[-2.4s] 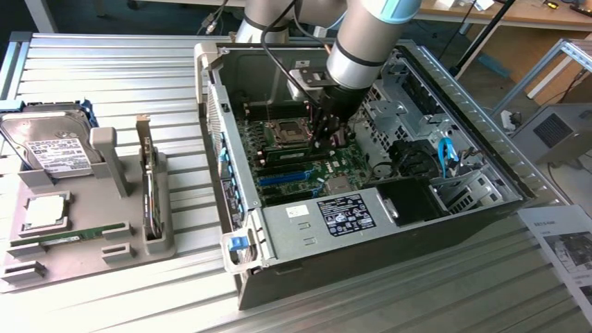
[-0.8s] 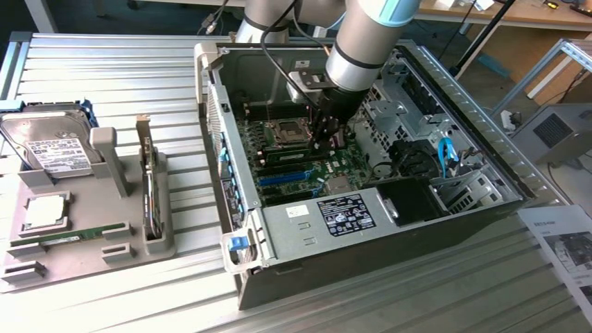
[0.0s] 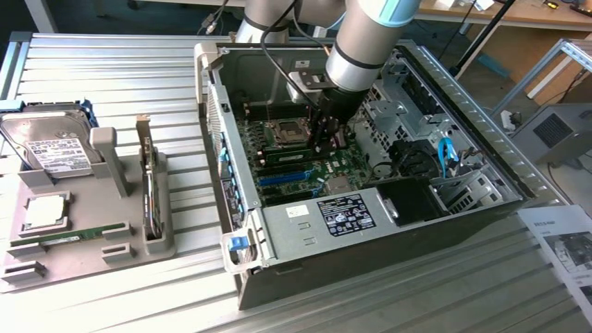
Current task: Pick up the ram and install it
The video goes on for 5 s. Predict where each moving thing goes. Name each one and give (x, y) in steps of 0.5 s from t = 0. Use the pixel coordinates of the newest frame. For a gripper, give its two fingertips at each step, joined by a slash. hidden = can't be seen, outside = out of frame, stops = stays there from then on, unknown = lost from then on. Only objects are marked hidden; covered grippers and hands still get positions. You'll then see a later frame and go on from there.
gripper: (314, 148)/(316, 153) (313, 146)/(317, 155) (314, 144)/(318, 153) (316, 139)/(320, 148) (317, 134)/(322, 143) (320, 128)/(324, 138) (321, 124)/(325, 134) (323, 120)/(327, 129) (325, 114)/(330, 123) (327, 109)/(332, 118) (330, 101)/(334, 111)

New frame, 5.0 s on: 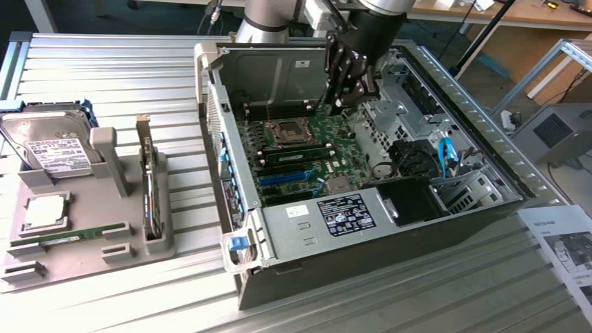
gripper: (330, 101)/(334, 111) (331, 97)/(336, 106) (332, 95)/(337, 104) (332, 94)/(337, 104) (334, 91)/(339, 101) (335, 87)/(340, 97) (336, 85)/(341, 95) (336, 85)/(341, 95) (336, 85)/(341, 95) (336, 87)/(340, 93) (338, 90)/(338, 90)

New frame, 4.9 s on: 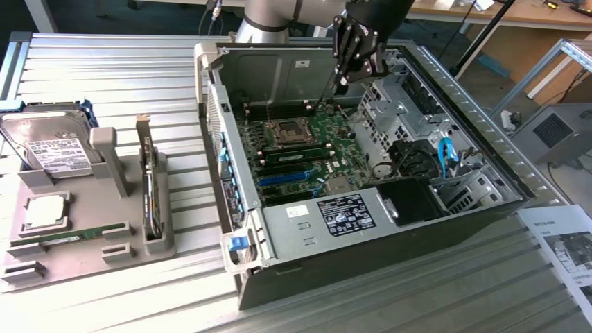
gripper: (338, 90)/(338, 90) (338, 90)/(338, 90) (338, 90)/(338, 90) (338, 90)/(338, 90) (342, 90)/(342, 90) (348, 89)/(348, 89) (351, 89)/(351, 89) (351, 89)/(351, 89) (351, 89)/(351, 89) (350, 91)/(350, 91) (348, 96)/(348, 96)

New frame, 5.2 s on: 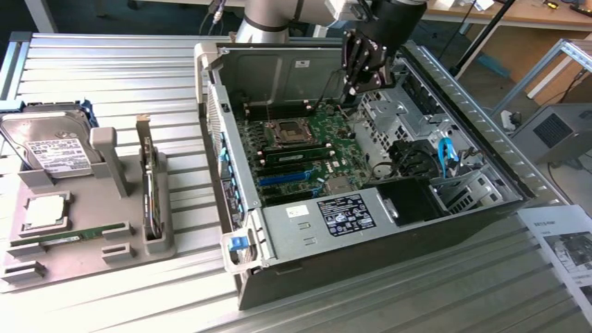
gripper: (347, 98)/(347, 98) (345, 103)/(345, 103) (343, 109)/(343, 109) (342, 113)/(342, 113) (340, 117)/(340, 117) (339, 120)/(339, 121) (338, 123)/(338, 124) (336, 127)/(336, 127) (335, 129)/(335, 130) (334, 132)/(334, 132) (333, 135)/(333, 135)

